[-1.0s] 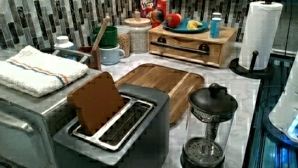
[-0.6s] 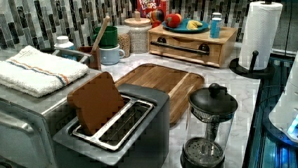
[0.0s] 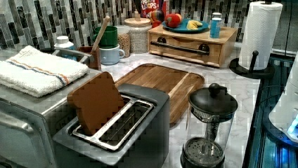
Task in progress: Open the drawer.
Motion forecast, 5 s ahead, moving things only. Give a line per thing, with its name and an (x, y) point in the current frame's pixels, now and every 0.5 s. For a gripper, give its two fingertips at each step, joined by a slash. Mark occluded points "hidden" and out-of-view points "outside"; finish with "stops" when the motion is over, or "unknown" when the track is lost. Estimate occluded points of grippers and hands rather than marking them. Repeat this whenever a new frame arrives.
black robot gripper: (139, 12)/(161, 9) (154, 17)/(171, 12) (166, 20)/(180, 15) (169, 25)/(182, 19) (165, 36)/(177, 29) (169, 47)/(179, 40) (171, 54)/(181, 46) (173, 58)/(183, 51) (173, 61)/(184, 53) (171, 61)/(183, 54) (168, 62)/(181, 54)

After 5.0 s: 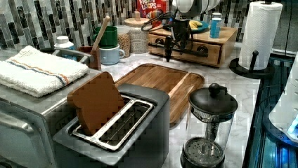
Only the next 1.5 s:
wooden drawer with black handle: (186, 48) (179, 53) (172, 58) (172, 58)
black robot gripper: (168, 62)/(181, 54) (153, 70)/(168, 61) (145, 78)/(159, 69) (143, 75)/(158, 65)

